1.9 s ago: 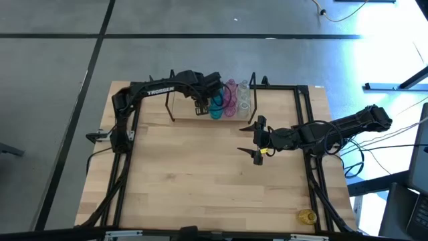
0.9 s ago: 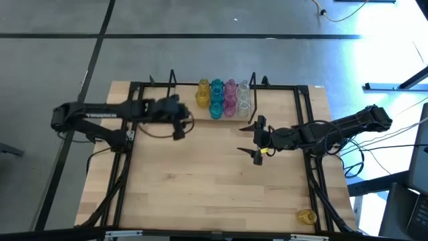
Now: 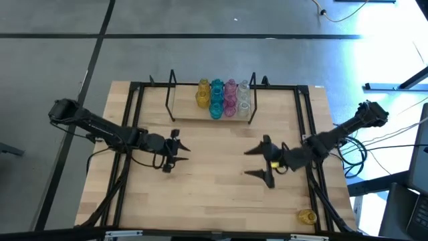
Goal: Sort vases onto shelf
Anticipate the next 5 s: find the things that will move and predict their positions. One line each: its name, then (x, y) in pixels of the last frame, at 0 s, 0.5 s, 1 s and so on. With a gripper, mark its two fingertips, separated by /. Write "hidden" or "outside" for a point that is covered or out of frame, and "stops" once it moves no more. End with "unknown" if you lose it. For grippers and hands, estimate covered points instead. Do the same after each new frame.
robot's left gripper: (191, 150)/(190, 157) (188, 162)/(186, 169) stops
robot's right gripper: (244, 170)/(244, 154) (248, 193)/(249, 175) (273, 195)/(283, 185) (290, 212)/(304, 207) (296, 220)/(309, 215) (298, 219)/(311, 215) (298, 223)/(310, 218) (296, 219)/(308, 214) (290, 211)/(302, 206) (290, 208)/(296, 204) (292, 206)/(293, 205)

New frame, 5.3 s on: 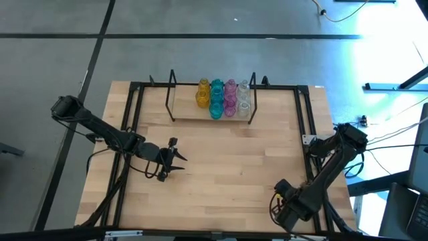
yellow glass vase: hidden hidden (236, 174) (225, 163) (220, 161) (218, 162) (216, 162) (214, 162) (215, 162) stops
robot's left gripper: (187, 161)/(185, 168) (187, 161)/(185, 168) (187, 161)/(185, 168) (187, 161)/(185, 168) (187, 161)/(185, 168) (187, 161)/(185, 168) (187, 161)/(185, 168) (188, 161)/(185, 168) (189, 162)/(187, 169) (189, 162)/(187, 169) (198, 159)/(196, 167)
robot's right gripper: (289, 203)/(289, 202) (267, 188)/(268, 188) (237, 179)/(237, 178) (228, 168)/(228, 167) (223, 165)/(223, 164) (220, 166)/(222, 163) (219, 166)/(220, 162) (216, 165)/(218, 161) (215, 164)/(217, 160) (219, 167)/(220, 162) (233, 165)/(234, 159)

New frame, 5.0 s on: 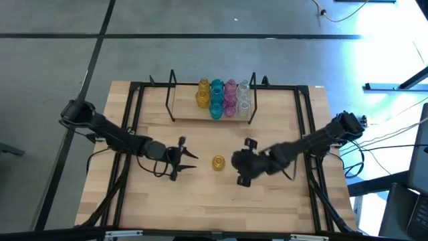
yellow glass vase: (218, 163) (218, 163) (218, 163) (218, 163) (218, 163) (219, 163) (219, 163) (219, 163) (213, 159) (202, 139) (199, 126)
robot's left gripper: (198, 159)/(196, 167) (208, 157)/(207, 164) (213, 158)/(211, 167) (213, 152)/(212, 166) (217, 152)/(217, 165) (222, 155)/(222, 168) (223, 157)/(222, 167) (223, 158)/(222, 166) (218, 158)/(217, 165) (203, 136)/(205, 143) (197, 113)/(200, 120)
robot's right gripper: (233, 165)/(234, 159) (242, 170)/(244, 165) (241, 169)/(243, 164) stops

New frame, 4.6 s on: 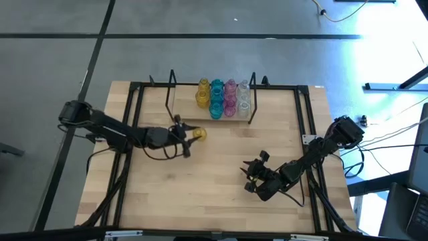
yellow glass vase: (199, 135) (199, 124) (199, 114) (199, 110) (199, 110) (199, 110) (200, 110) stops
robot's left gripper: (201, 130)/(203, 137) (197, 111)/(200, 117) (197, 103)/(201, 109) (199, 103)/(203, 108) (199, 102)/(204, 108) (199, 101)/(205, 108) (193, 104)/(198, 112) (185, 106)/(190, 114) (187, 107)/(193, 115) (190, 105)/(195, 113) (192, 102)/(197, 110)

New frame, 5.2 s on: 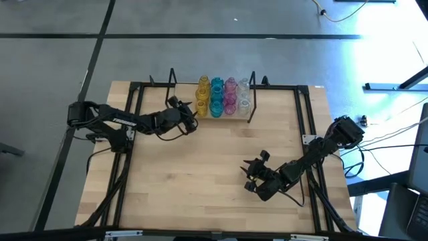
robot's left gripper: (192, 103)/(197, 111) (194, 101)/(199, 109) (194, 103)/(198, 112) (192, 116)/(194, 123) (194, 138)/(194, 138) (179, 135)/(179, 136) (172, 130)/(172, 131) (169, 128)/(169, 129) (168, 135)/(168, 136) (169, 126)/(169, 126) (169, 126)/(169, 126)
robot's right gripper: (241, 166)/(243, 161) (241, 166)/(243, 161) (240, 166)/(243, 162) (237, 165)/(239, 161) (243, 155)/(243, 155) (257, 148)/(257, 148) (259, 145)/(259, 145) (259, 144)/(259, 144) (263, 139)/(263, 139) (264, 139)/(264, 139) (267, 141)/(267, 141)

